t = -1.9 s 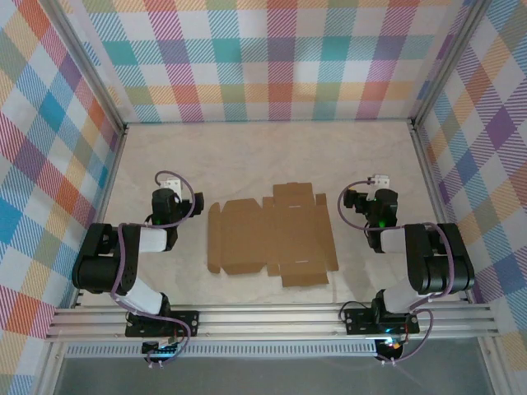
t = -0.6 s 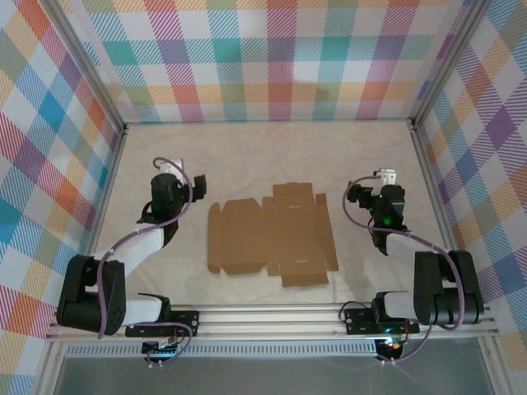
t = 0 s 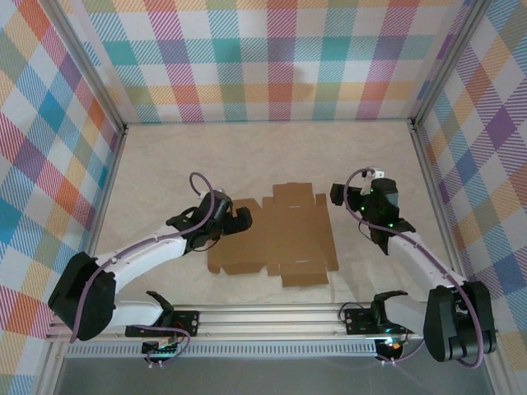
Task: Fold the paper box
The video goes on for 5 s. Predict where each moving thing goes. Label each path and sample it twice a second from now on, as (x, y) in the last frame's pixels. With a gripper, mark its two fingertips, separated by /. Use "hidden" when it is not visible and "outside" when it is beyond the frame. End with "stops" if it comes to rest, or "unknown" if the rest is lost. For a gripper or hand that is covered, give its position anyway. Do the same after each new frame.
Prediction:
brown cardboard box blank: (274, 235) (274, 232) (275, 196) (276, 186) (274, 190) (274, 204) (274, 208) (271, 216) stops
robot's left gripper: (218, 224)/(245, 217) (220, 236)/(246, 227) (223, 196)/(247, 187) (220, 196)/(244, 188) (208, 199)/(234, 191) (232, 184)/(256, 180) (251, 200)/(270, 197) (246, 208)/(264, 204) stops
robot's right gripper: (337, 186)/(363, 189) (327, 194)/(352, 198) (327, 196)/(352, 202) (319, 194)/(340, 200) (300, 174)/(317, 183) (303, 193)/(323, 204) (310, 194)/(330, 206) (322, 192)/(336, 203) (320, 198)/(326, 204) (319, 205)/(320, 206) (320, 205)/(321, 206)

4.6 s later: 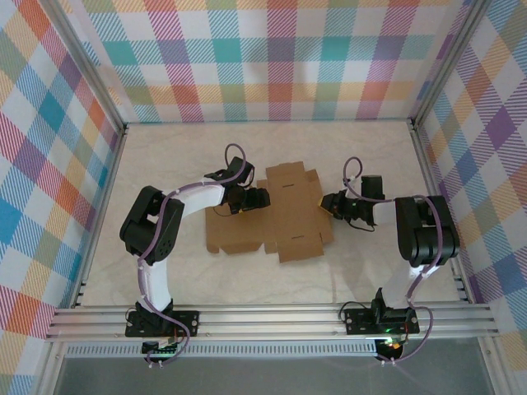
robot's left gripper: (247, 208)/(265, 204) (248, 207)/(268, 203) (240, 195)/(264, 190) (217, 207)/(240, 200) (218, 204)/(241, 198) (221, 205)/(244, 198) (221, 201)/(244, 195) (224, 196)/(247, 190) (225, 199)/(249, 193) (222, 197)/(246, 192) (218, 198)/(243, 193)
robot's right gripper: (319, 203)/(321, 206) (322, 206)/(322, 206) (330, 203)/(330, 203) (327, 201)/(327, 201) (321, 203)/(321, 203) (321, 200)/(321, 200) (312, 197)/(312, 197) (304, 202)/(305, 202) (307, 199)/(308, 199) stops

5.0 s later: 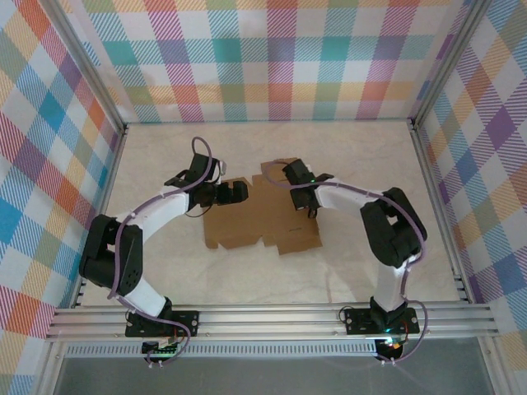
brown cardboard box blank: (263, 209) (266, 207) (268, 204) (263, 208) (261, 211) (260, 214) (260, 218) stops
robot's left gripper: (218, 198)/(243, 193) (218, 198)/(243, 194) (217, 197)/(242, 193) (221, 186)/(246, 183) (240, 171)/(260, 173) (263, 147)/(279, 142) (277, 161)/(293, 154) (282, 167)/(292, 161) (280, 171)/(293, 164) (272, 168)/(290, 160) (277, 160)/(293, 152)
robot's right gripper: (309, 196)/(309, 196) (306, 192)/(307, 192) (312, 191)/(312, 191) (307, 191)/(307, 191) (303, 193)/(303, 193) (306, 192)/(306, 192) (302, 193)/(302, 192) stops

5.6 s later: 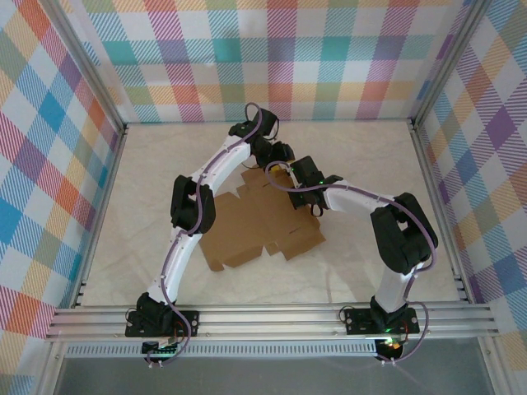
brown cardboard box blank: (259, 219) (259, 219) (259, 219) (262, 218) (265, 219) (265, 218) (265, 218) (268, 216) stops
robot's left gripper: (279, 168)/(291, 162) (284, 174)/(293, 168) (286, 175)/(292, 171) (287, 175)/(291, 172) (289, 174)/(290, 174) (290, 174)/(292, 173) (281, 182)/(294, 174) (248, 167)/(273, 162) (226, 170)/(246, 170) (238, 179)/(253, 181) (246, 184)/(259, 186)
robot's right gripper: (298, 193)/(299, 193) (299, 193)/(299, 193) (298, 192)/(298, 192) (301, 191)/(301, 191) (302, 190)/(302, 190) (302, 189)/(302, 189) (302, 189)/(302, 189) (305, 185)/(306, 185) (314, 191)/(314, 191) stops

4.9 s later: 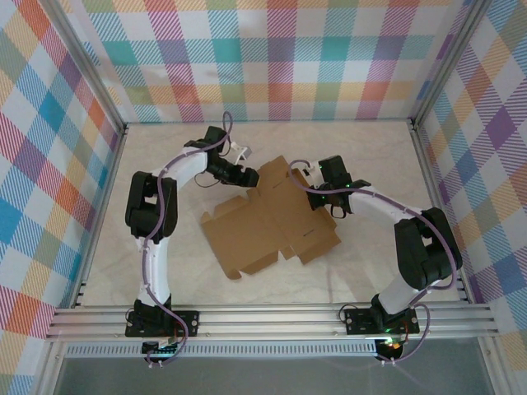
brown cardboard box blank: (270, 219) (272, 218) (271, 216) (271, 216) (271, 216) (271, 216) (272, 215) (272, 214) (272, 212) (273, 209) (273, 206)
robot's left gripper: (244, 183)/(258, 185) (249, 189)/(262, 190) (247, 191)/(261, 192) (252, 191)/(261, 192) (259, 190)/(269, 192) (260, 196)/(270, 197) (261, 201)/(270, 203) (257, 178)/(272, 180) (227, 161)/(248, 157) (216, 164)/(237, 155) (212, 165)/(229, 153)
robot's right gripper: (312, 193)/(312, 193) (313, 192)/(314, 192) (314, 192)/(314, 192) (314, 192)/(314, 192) (314, 192)/(314, 192) (314, 192)/(314, 192) (314, 192)/(314, 192) (315, 192)/(315, 192) (313, 187)/(313, 187) (301, 176)/(301, 175) (286, 169)/(286, 169)

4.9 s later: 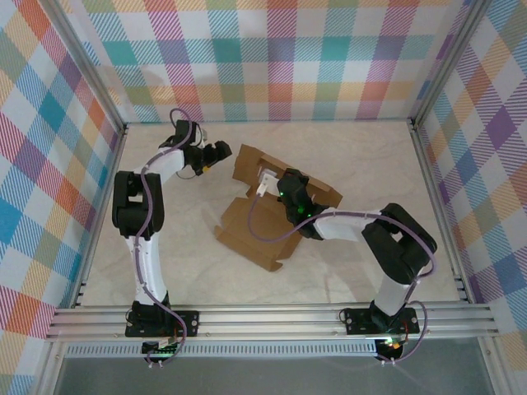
robot's left gripper: (211, 166)/(228, 155) (212, 166)/(229, 154) (205, 174)/(221, 162) (209, 163)/(226, 154) (220, 176)/(235, 167) (229, 186)/(239, 180) (220, 191)/(234, 183) (215, 209)/(221, 201) (229, 208)/(232, 203) (229, 213)/(232, 208) (211, 199)/(218, 190)
robot's right gripper: (289, 171)/(289, 170) (278, 170)/(278, 170) (275, 176)/(275, 175) (276, 178)/(276, 178) (275, 178)/(275, 178) (275, 179)/(275, 179) (275, 178)/(275, 178) (276, 177)/(276, 177) stops

